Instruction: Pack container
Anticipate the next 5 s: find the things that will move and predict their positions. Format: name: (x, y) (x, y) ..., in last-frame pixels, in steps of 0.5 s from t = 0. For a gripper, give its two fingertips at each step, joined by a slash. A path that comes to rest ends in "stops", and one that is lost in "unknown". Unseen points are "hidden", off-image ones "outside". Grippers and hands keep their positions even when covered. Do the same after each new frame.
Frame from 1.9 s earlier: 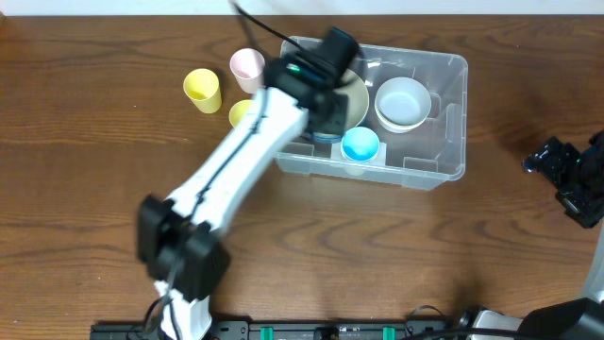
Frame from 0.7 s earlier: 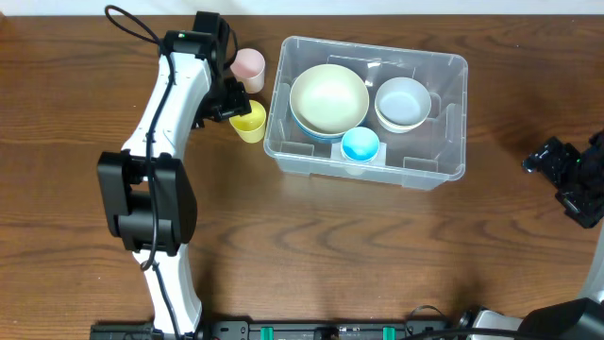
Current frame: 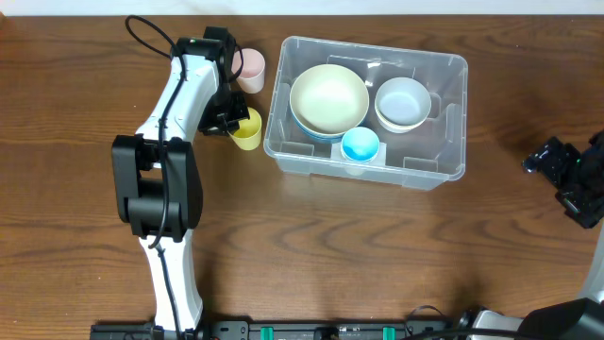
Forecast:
yellow cup: (245, 128) (239, 88) (299, 105) (358, 121) (364, 130) (362, 137) stops
yellow cup: hidden (203, 91) (203, 91) (203, 91) (203, 91) (203, 91) (203, 91) (203, 91) (203, 91) (204, 92) (201, 67)
robot's left gripper: (228, 133)/(229, 133) (214, 91)/(215, 91) (325, 95)/(326, 95) (346, 119)/(347, 119) (346, 127)/(347, 127) (340, 132)/(341, 132) (326, 125)/(353, 130) (187, 82)/(235, 69) (151, 98)/(192, 79) (167, 116)/(199, 102) (184, 108)/(185, 108)

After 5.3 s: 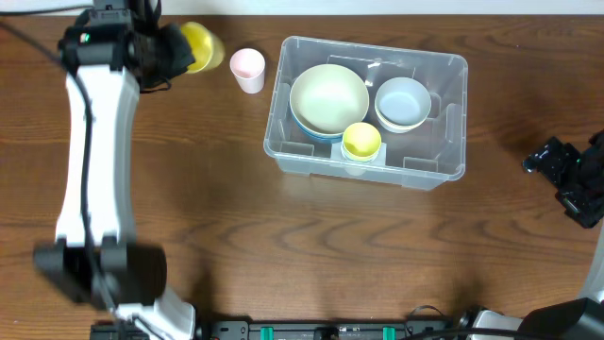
yellow cup: (199, 47) (299, 81) (398, 114) (405, 125) (409, 138) (411, 145) (411, 145) (403, 148) (415, 148) (411, 151) (411, 151)
robot's left gripper: (182, 59)/(183, 59) (382, 86)/(383, 86) (387, 108)/(388, 108) (384, 114)/(385, 115) (394, 136)/(395, 137) (393, 137)/(394, 138) (392, 137)/(395, 138) (392, 137)/(395, 138) (390, 134)/(401, 138) (398, 117)/(414, 124) (243, 23)/(302, 20)

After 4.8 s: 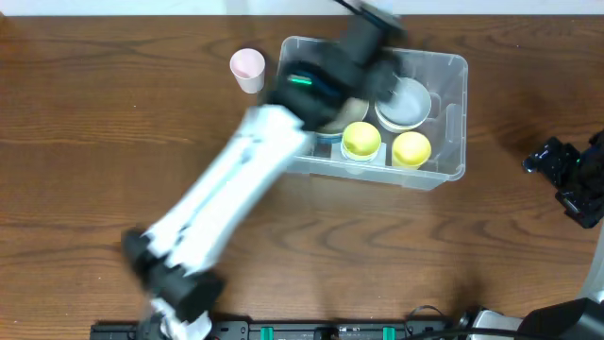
pink cup: (248, 71) (248, 71) (248, 71) (248, 71) (246, 73) (243, 76) (247, 75) (255, 76) (261, 77) (256, 43) (308, 50)
robot's left gripper: (343, 59)/(391, 70) (167, 40)/(219, 24) (188, 77)/(230, 64) (200, 82)/(239, 70) (220, 81)/(224, 80) (219, 83)/(226, 81) (225, 83)/(233, 81) (239, 83)/(247, 81) (248, 81)/(248, 81) (225, 52)/(226, 52) (328, 55)/(329, 55)

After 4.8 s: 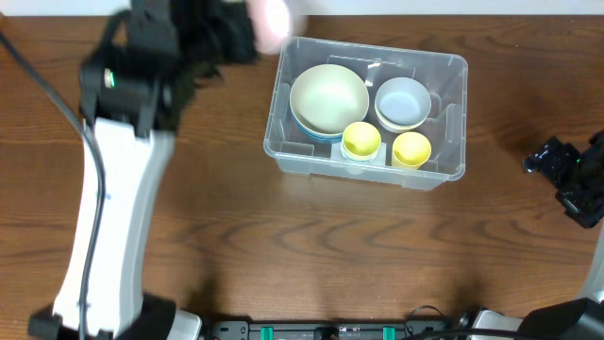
pink cup: (273, 25) (348, 80) (412, 129) (412, 131) (412, 136) (412, 146) stops
robot's left gripper: (247, 22)/(248, 21) (382, 100)/(383, 100) (393, 122)/(394, 122) (398, 114)/(399, 115) (393, 127)/(394, 127) (379, 122)/(410, 139) (326, 74)/(379, 96) (157, 145)/(229, 150) (99, 256)/(164, 251) (104, 263)/(165, 251) (118, 247)/(179, 236)

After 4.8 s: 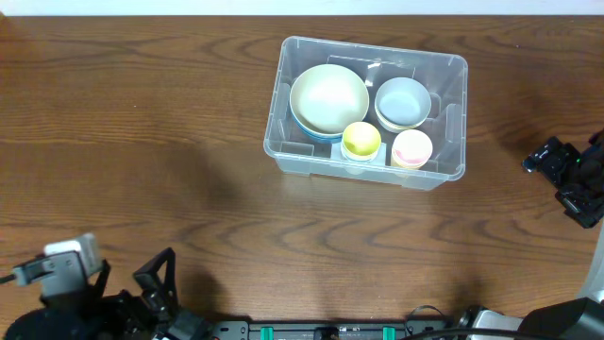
robot's left gripper: (108, 262)/(169, 251) (159, 203)/(217, 211) (161, 195)/(215, 199) (166, 188)/(216, 190) (172, 191)/(221, 193) stops
robot's right gripper: (528, 169)/(566, 208) (528, 169)/(566, 208) (528, 169)/(566, 208) (528, 169)/(566, 208) (528, 169)/(566, 208) (528, 169)/(566, 208) (528, 169)/(566, 208) (527, 169)/(566, 208) (522, 161)/(569, 199) (536, 190)/(591, 222) (470, 178)/(523, 173)

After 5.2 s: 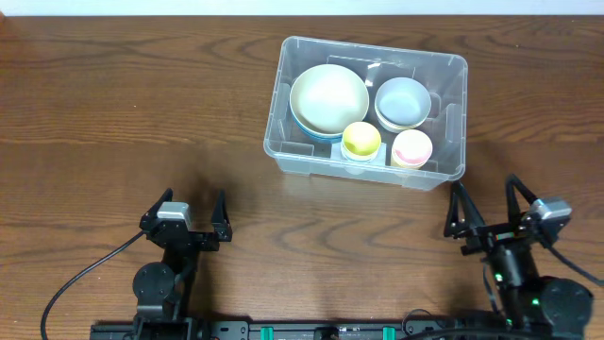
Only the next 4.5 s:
robot's right gripper: (455, 181)/(506, 174) (446, 185)/(501, 178) (436, 192)/(490, 182) (431, 197)/(484, 182) stops

